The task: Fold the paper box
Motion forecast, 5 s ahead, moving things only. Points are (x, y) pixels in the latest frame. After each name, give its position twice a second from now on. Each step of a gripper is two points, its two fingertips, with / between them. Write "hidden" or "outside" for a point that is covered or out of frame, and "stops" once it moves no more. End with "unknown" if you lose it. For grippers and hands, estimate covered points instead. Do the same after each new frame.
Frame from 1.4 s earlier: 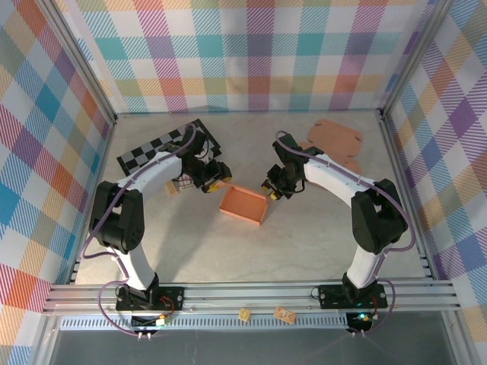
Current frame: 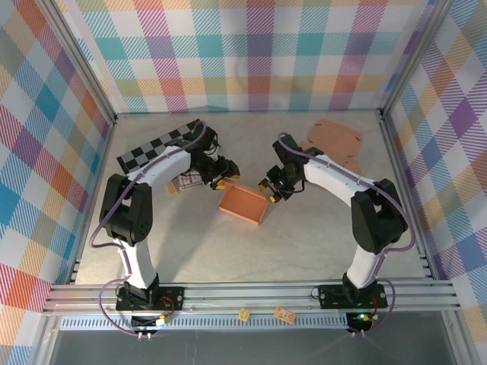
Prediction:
robot's left gripper: (229, 185)/(238, 178) (229, 189)/(237, 184) (227, 196)/(234, 192) (224, 200)/(231, 197) (221, 201)/(231, 198) (220, 199)/(231, 194) (219, 209)/(229, 204) (220, 210)/(228, 207) (220, 206)/(228, 202) (217, 197)/(224, 192) (219, 202)/(226, 198)
robot's right gripper: (262, 191)/(267, 198) (264, 192)/(269, 197) (265, 196)/(269, 200) (266, 199)/(270, 202) (265, 198)/(275, 203) (259, 203)/(272, 211) (260, 208)/(272, 214) (261, 211)/(269, 215) (262, 211)/(268, 214) (256, 202)/(270, 208) (260, 207)/(273, 215)

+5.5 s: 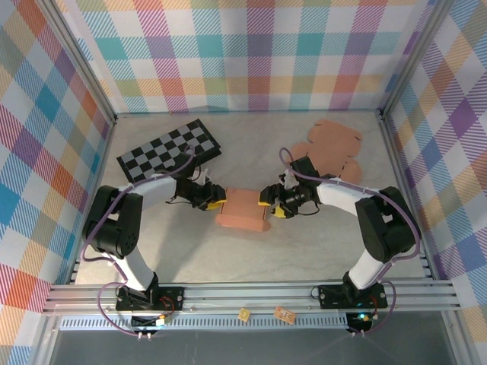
salmon paper box: (243, 209) (243, 209) (243, 208) (243, 205) (241, 201) (242, 199) (254, 201) (258, 196) stops
robot's left gripper: (219, 204)/(226, 200) (220, 206)/(225, 203) (220, 205)/(222, 203) (220, 205)/(222, 203) (216, 201)/(222, 197) (222, 180)/(230, 184) (230, 199)/(235, 217) (235, 182)/(242, 202) (234, 192)/(239, 213) (237, 190)/(246, 212) (240, 195)/(246, 210)
robot's right gripper: (260, 203)/(271, 212) (259, 203)/(271, 212) (257, 204)/(268, 213) (254, 201)/(263, 211) (252, 198)/(258, 207) (254, 194)/(260, 204) (265, 197)/(270, 209) (269, 196)/(275, 206) (269, 196)/(275, 206) (270, 197)/(276, 207) (271, 194)/(280, 208)

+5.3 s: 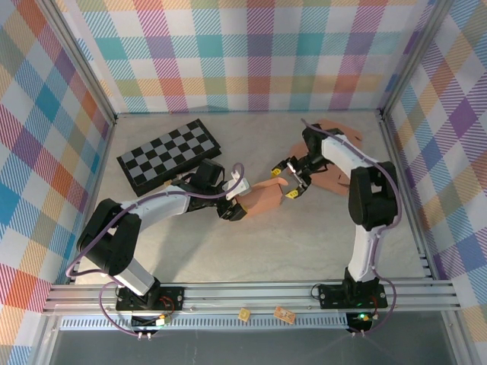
robot's left gripper: (239, 197)/(246, 211) (238, 197)/(244, 211) (237, 198)/(243, 212) (238, 196)/(244, 210) (238, 196)/(244, 209) (239, 196)/(243, 207) (238, 196)/(243, 206) (231, 184)/(243, 198) (221, 183)/(233, 188) (224, 193)/(235, 199) (231, 196)/(238, 201)
robot's right gripper: (274, 179)/(286, 195) (285, 173)/(297, 176) (279, 177)/(289, 173) (280, 184)/(286, 181) (281, 180)/(282, 179) (281, 179)/(282, 179) (282, 186)/(283, 186) stops

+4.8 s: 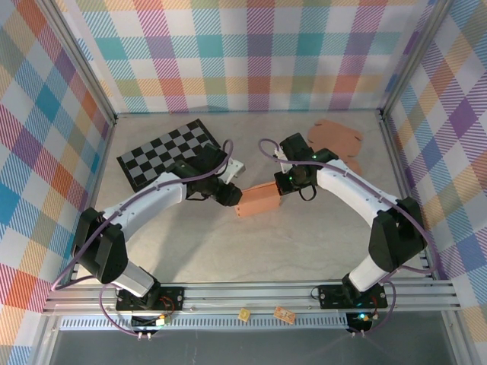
robot's left gripper: (231, 194)/(238, 198) (231, 198)/(235, 201) (234, 199)/(235, 200) (238, 200)/(238, 200) (233, 201)/(241, 203) (233, 192)/(240, 194) (236, 193)/(239, 194) (238, 195)/(238, 195) (241, 197)/(242, 197) (235, 195)/(242, 194) (236, 189)/(242, 189)

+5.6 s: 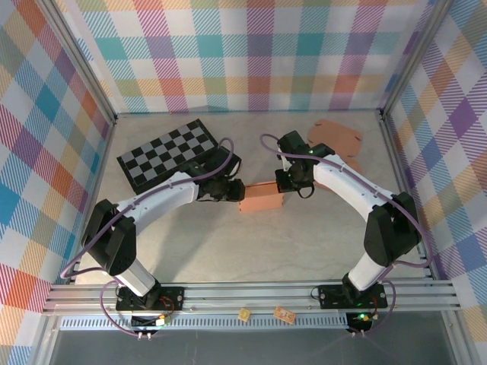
robot's left gripper: (235, 195)/(241, 195) (237, 192)/(240, 192) (238, 192)/(241, 192) (239, 194)/(243, 194) (238, 197)/(243, 197) (239, 198)/(242, 197) (241, 198)/(243, 197) (241, 203)/(243, 203) stops

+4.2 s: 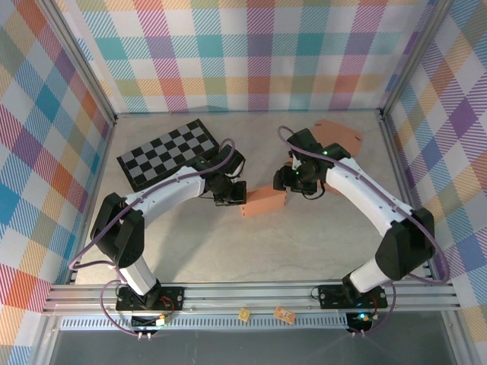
robot's left gripper: (241, 203)/(243, 203) (241, 203)/(243, 203) (241, 204)/(244, 203) (242, 189)/(252, 184) (241, 195)/(247, 189) (238, 201)/(244, 194) (240, 203)/(245, 199) (242, 202)/(245, 200) (242, 202)/(244, 200) (243, 203)/(245, 201) (240, 204)/(249, 197)
robot's right gripper: (279, 187)/(295, 190) (278, 180)/(287, 197) (280, 185)/(284, 196) (281, 186)/(285, 196) (281, 187)/(285, 196) (281, 188)/(285, 196) (281, 190)/(285, 197) (282, 192)/(285, 198) (284, 193)/(289, 201) (286, 194)/(290, 201) (272, 186)/(280, 204)

